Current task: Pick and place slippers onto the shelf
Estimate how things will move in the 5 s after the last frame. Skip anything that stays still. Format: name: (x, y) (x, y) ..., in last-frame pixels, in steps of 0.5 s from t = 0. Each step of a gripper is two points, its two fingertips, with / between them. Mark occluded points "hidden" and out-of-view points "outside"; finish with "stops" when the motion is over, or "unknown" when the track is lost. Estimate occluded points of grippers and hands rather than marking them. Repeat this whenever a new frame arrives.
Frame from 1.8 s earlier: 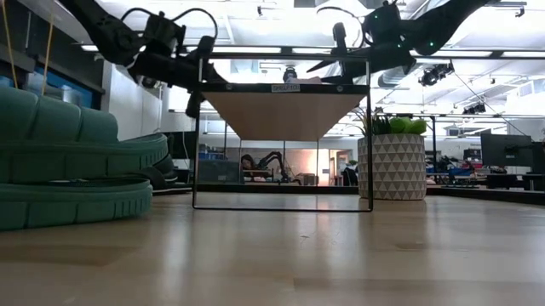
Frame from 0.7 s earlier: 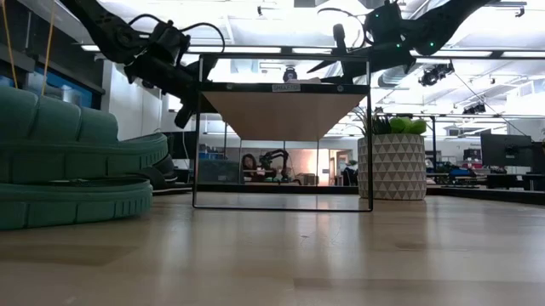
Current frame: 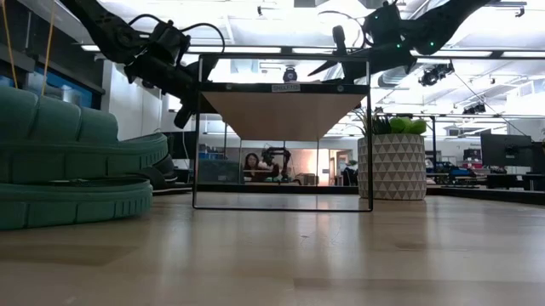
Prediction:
robot's left gripper: (230, 114)/(230, 114) (230, 114)/(230, 114) (230, 114)/(230, 114) (228, 116)/(229, 115) (229, 121)/(236, 108) (240, 120)/(246, 107) (242, 116)/(243, 115) stops

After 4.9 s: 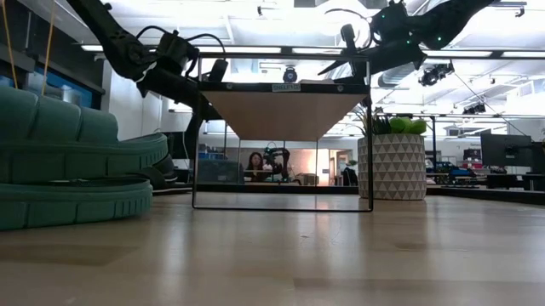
robot's left gripper: (241, 118)/(241, 117) (241, 118)/(241, 118) (241, 118)/(241, 118) (240, 120)/(240, 120) (242, 115)/(242, 114) (239, 117)/(240, 117) (234, 117)/(235, 115) (233, 118)/(237, 111) (229, 122)/(237, 109) (225, 117)/(230, 102) (213, 107)/(217, 92)
robot's right gripper: (319, 73)/(321, 80) (320, 78)/(322, 84) (321, 79)/(323, 85) (328, 72)/(331, 77) (330, 63)/(333, 68) stops

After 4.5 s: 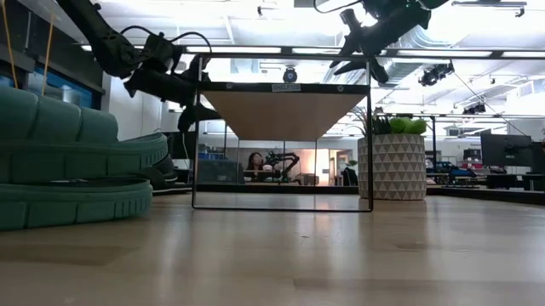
robot's left gripper: (224, 117)/(230, 101) (213, 105)/(217, 90) (201, 79)/(204, 63) (183, 53)/(184, 36) (158, 28)/(159, 9) (146, 16)/outside (146, 16)/outside (146, 16)/outside (146, 16)/outside (146, 13)/outside outside
robot's right gripper: (331, 66)/(334, 71) (331, 65)/(334, 71) (330, 63)/(333, 69) (329, 45)/(331, 51) (333, 14)/(335, 21) (330, 4)/(332, 12) (329, 3)/(331, 10) (329, 4)/(332, 11) (329, 4)/(332, 11) (329, 3)/(332, 11) outside

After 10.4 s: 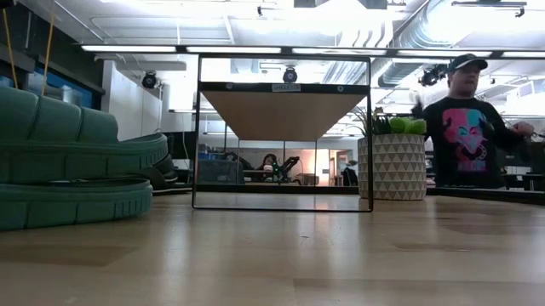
robot's left gripper: outside outside outside outside outside outside outside/(22, 54) (17, 115)/(38, 76) (28, 110)/(32, 103) (45, 116)/(56, 97) (53, 109)/(54, 108)

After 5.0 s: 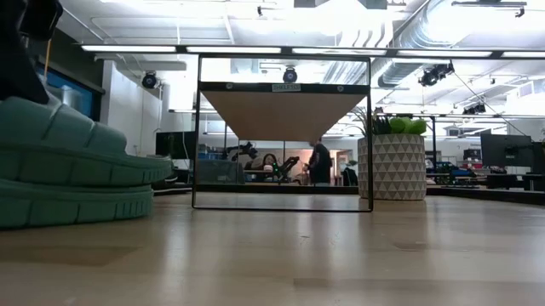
pair of green slippers: (63, 167) (62, 150) (68, 82) (97, 34) (138, 23) (179, 12) (223, 34) (259, 60) (267, 71) (281, 78) (281, 84)
robot's left gripper: (53, 109)/(54, 108) (7, 81)/(7, 79) outside outside outside outside outside (272, 31)/(272, 31) (273, 47)/(273, 47) (282, 61)/(282, 61) (282, 73)/(282, 73)

